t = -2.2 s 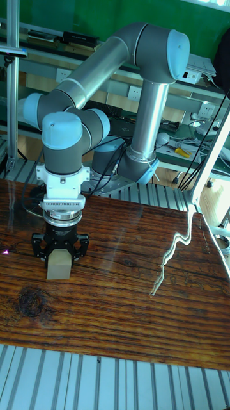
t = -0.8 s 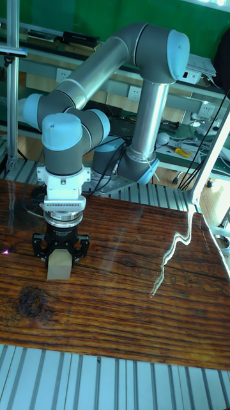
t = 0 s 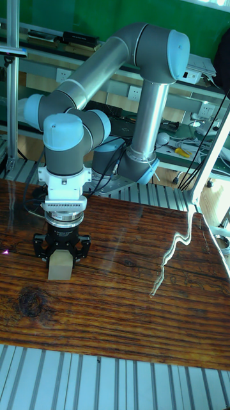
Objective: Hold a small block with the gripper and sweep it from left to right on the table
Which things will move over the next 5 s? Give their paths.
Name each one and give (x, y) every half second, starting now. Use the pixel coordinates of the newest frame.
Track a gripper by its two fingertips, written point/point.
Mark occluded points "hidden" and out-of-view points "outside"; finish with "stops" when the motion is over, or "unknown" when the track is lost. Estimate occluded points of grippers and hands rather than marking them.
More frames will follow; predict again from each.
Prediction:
small beige block: (60, 265) (66, 263) (66, 266) (66, 268) (66, 269) (65, 270) (65, 271) (65, 271) (66, 272) stops
black two-finger gripper: (48, 267)/(73, 267) (54, 266)/(79, 265) (54, 268)/(79, 268) (54, 270)/(79, 271) (53, 271)/(78, 273) (52, 272)/(77, 274) (52, 272)/(77, 274) (52, 273)/(78, 275) (53, 273)/(79, 275) stops

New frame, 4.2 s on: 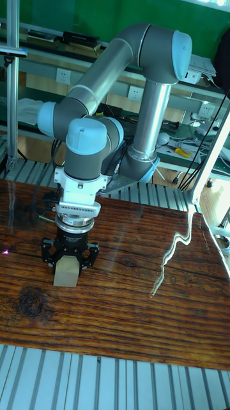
small beige block: (66, 272) (67, 272) (68, 272) (69, 272) (70, 272) (71, 272) (72, 272) (72, 272) (73, 273) (73, 274) (73, 275)
black two-finger gripper: (54, 273)/(79, 275) (55, 273)/(80, 275) (56, 273)/(81, 275) (56, 273)/(82, 275) (57, 274)/(82, 275) (58, 274)/(83, 276) (59, 274)/(84, 276) (59, 274)/(85, 276) (60, 275)/(85, 277) (60, 276)/(85, 278) (60, 277)/(85, 279)

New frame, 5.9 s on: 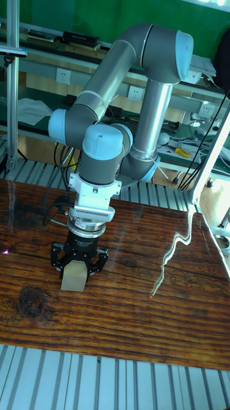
small beige block: (74, 276) (76, 276) (78, 276) (79, 276) (79, 276) (79, 276) (80, 276) (81, 276) (83, 276) (84, 277) (85, 277)
black two-finger gripper: (61, 278)/(87, 280) (63, 278)/(89, 280) (65, 278)/(91, 280) (66, 278)/(91, 280) (66, 278)/(91, 280) (66, 277)/(91, 280) (67, 278)/(92, 280) (68, 278)/(94, 281) (70, 278)/(95, 281) (71, 278)/(96, 281) (72, 279)/(97, 282)

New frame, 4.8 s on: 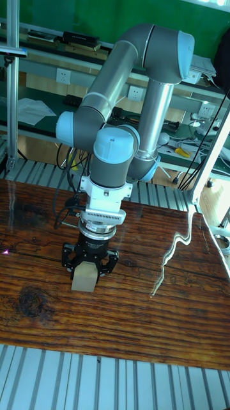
small beige block: (85, 277) (86, 277) (88, 278) (90, 278) (90, 279) (91, 279) (92, 279) (93, 280) (95, 280) (96, 280) (97, 281)
black two-finger gripper: (72, 279)/(97, 281) (73, 279)/(98, 282) (75, 279)/(100, 282) (77, 280)/(102, 283) (78, 280)/(103, 283) (78, 280)/(103, 284) (79, 281)/(104, 284) (80, 281)/(105, 284) (82, 281)/(107, 285) (83, 282)/(108, 285) (84, 282)/(110, 285)

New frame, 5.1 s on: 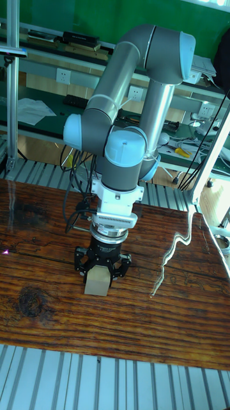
small beige block: (98, 281) (98, 281) (99, 281) (99, 281) (100, 281) (101, 281) (101, 282) (102, 282) (102, 282) (103, 282) (104, 283)
black two-finger gripper: (85, 282)/(110, 285) (85, 282)/(110, 286) (86, 282)/(111, 286) (86, 283)/(112, 286) (87, 283)/(112, 286) (88, 283)/(113, 286) (88, 283)/(113, 287) (89, 283)/(114, 287) (89, 283)/(114, 287) (90, 283)/(115, 287) (91, 284)/(116, 288)

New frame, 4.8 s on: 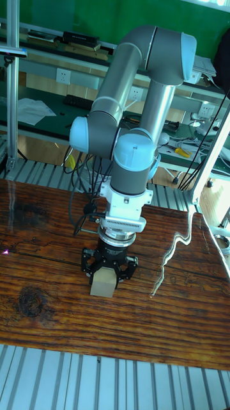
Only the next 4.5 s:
small beige block: (104, 282) (105, 283) (107, 283) (108, 284) (108, 284) (109, 284) (110, 285) (111, 285) stops
black two-finger gripper: (91, 284)/(116, 287) (92, 284)/(117, 288) (94, 284)/(119, 288) (95, 285)/(120, 289) (95, 285)/(120, 289) (96, 285)/(121, 290) (97, 286)/(122, 290) (98, 286)/(123, 290) stops

